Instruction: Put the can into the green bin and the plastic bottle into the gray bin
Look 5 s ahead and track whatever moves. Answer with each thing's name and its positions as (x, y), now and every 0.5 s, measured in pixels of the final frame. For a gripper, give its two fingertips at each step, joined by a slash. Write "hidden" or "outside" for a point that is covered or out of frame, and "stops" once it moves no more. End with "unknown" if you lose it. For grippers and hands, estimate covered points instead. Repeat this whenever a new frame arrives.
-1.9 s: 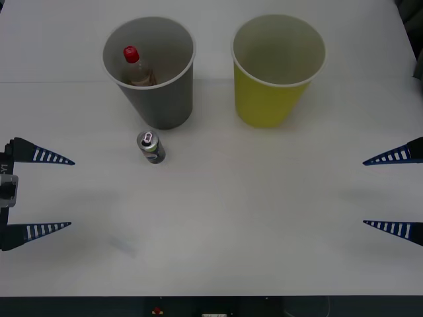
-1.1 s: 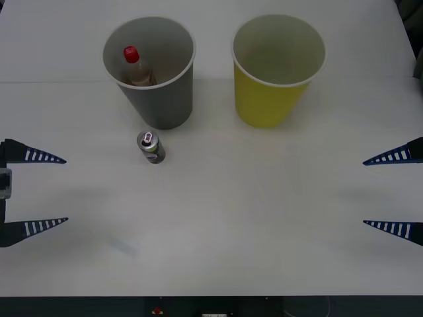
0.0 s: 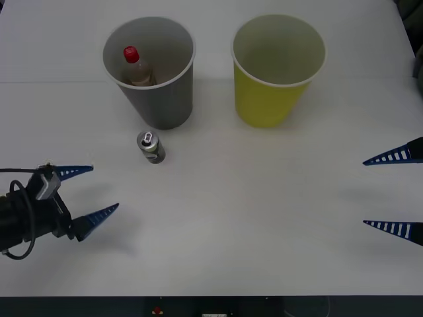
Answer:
dark aluminum soda can: (151, 147) (151, 147) (151, 147) (151, 147) (150, 146) (149, 146) (148, 146) (143, 151) (135, 158) (134, 153) (143, 137)
robot's left gripper: (119, 202)/(96, 169) (141, 182)/(115, 160) (154, 168)/(126, 151) (164, 157)/(136, 141) (171, 148)/(143, 133) (168, 143)/(147, 133) (158, 138)/(157, 137) (156, 143)/(154, 142) (146, 156)/(145, 155) (148, 150)/(146, 148) (159, 137)/(157, 135)

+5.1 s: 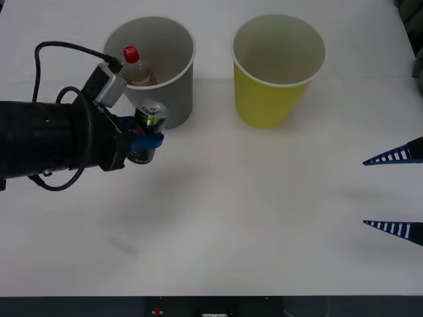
dark aluminum soda can: (146, 132) (174, 92) (233, 53) (279, 27) (289, 26) (276, 69) (277, 75) (279, 78) stops
robot's left gripper: (162, 131)/(160, 129) (191, 91)/(189, 89) (253, 49)/(251, 47) (294, 28)/(292, 27) (300, 27)/(298, 25) (306, 35)/(283, 16) (286, 49)/(255, 12) (223, 104)/(202, 59) (159, 158)/(147, 106) (118, 195)/(114, 141) (96, 227)/(95, 171)

